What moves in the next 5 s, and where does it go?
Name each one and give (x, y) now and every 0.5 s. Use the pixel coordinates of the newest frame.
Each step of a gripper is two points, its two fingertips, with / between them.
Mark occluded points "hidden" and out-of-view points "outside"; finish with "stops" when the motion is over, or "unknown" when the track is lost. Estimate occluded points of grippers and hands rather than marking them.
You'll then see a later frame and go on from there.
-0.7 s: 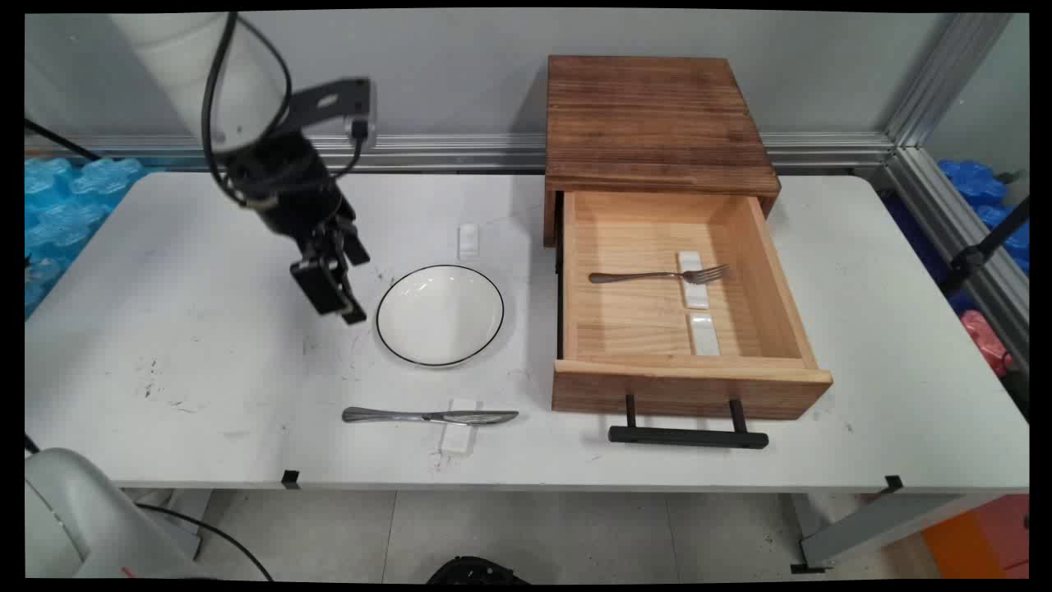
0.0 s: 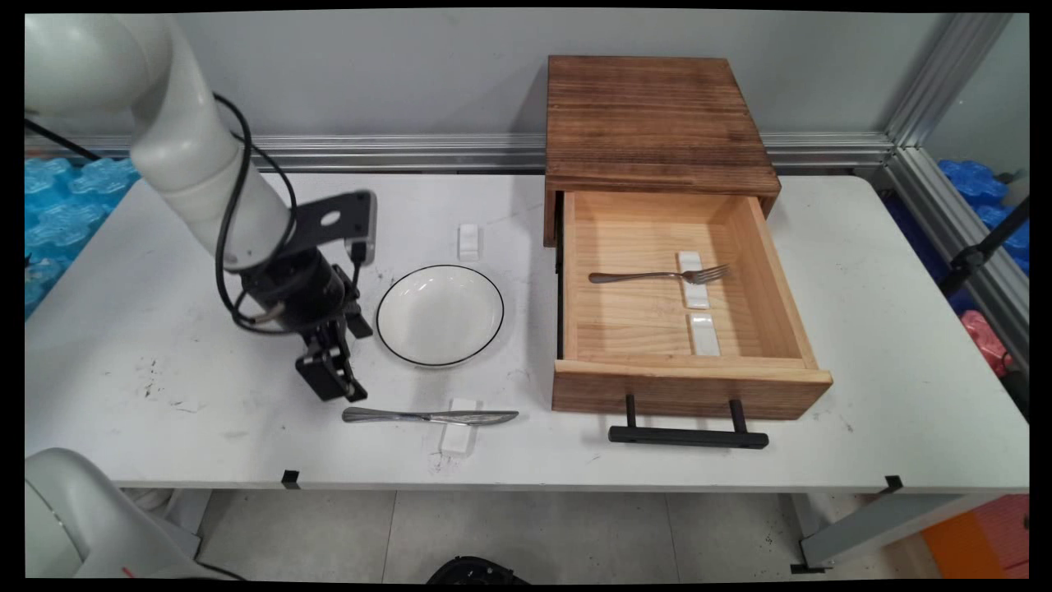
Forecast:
silver table knife: (429, 416) (429, 416) (429, 416) (429, 416) (428, 416) (428, 416) (427, 410) (431, 391) (441, 352) (451, 313) (495, 292)
robot gripper: (358, 395)/(365, 332) (371, 426)/(377, 362) (384, 438)/(391, 373) (398, 440)/(405, 375) (403, 434)/(408, 389) (405, 425)/(408, 407) (406, 417)/(408, 407) (409, 398)/(410, 388) (417, 359)/(419, 349) (425, 319)/(427, 309) (468, 299)/(469, 289)

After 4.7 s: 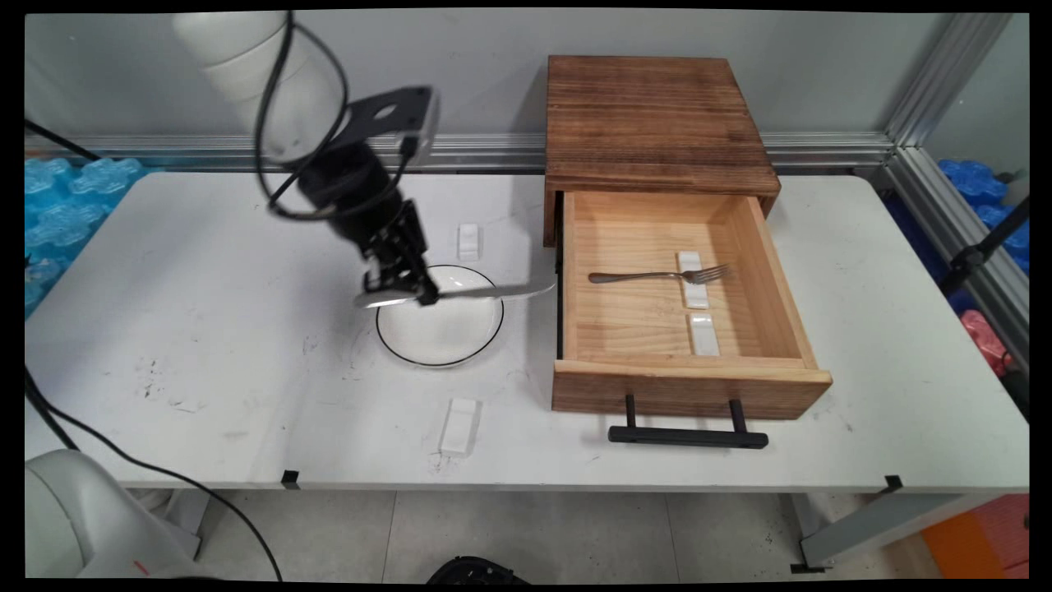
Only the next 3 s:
silver table knife: (455, 294) (529, 290) (602, 285) (672, 282) (691, 302) (688, 318) (671, 331)
robot gripper: (429, 301)/(431, 291) (502, 297)/(503, 287) (576, 293)/(575, 282) (646, 291)/(644, 279) (667, 310)/(666, 298) (664, 325)/(662, 314) (648, 337)/(646, 326)

